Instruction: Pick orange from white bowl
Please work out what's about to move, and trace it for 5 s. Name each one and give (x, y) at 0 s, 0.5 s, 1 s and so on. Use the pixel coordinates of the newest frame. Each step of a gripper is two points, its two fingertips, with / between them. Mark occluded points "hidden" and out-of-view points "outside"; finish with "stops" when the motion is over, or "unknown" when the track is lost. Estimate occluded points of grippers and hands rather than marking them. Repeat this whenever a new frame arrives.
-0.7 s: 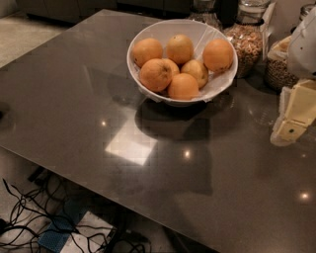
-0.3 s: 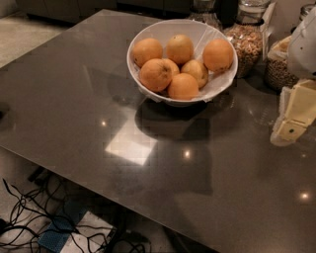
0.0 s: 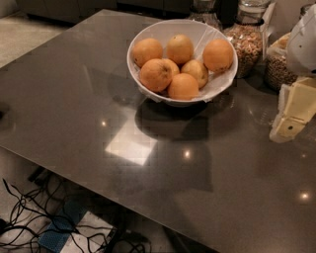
robot gripper: (276, 139)/(267, 52) (266, 118)/(257, 37) (257, 100)/(253, 24) (255, 97)/(256, 21) (249, 92)/(258, 21) (241, 86)/(259, 21) (235, 81)/(254, 20) (228, 75)/(243, 24) (223, 72)/(236, 24) (220, 72)/(231, 24) (218, 73)/(226, 28)

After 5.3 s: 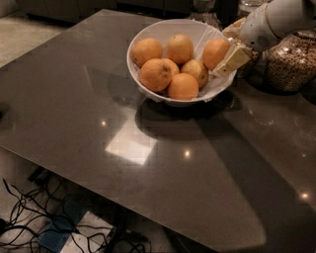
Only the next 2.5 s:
robot gripper: (215, 74)/(223, 33) (212, 74)/(218, 36) (210, 72)/(215, 41) (209, 71)/(214, 42) (209, 71)/(214, 42) (206, 68)/(210, 38)

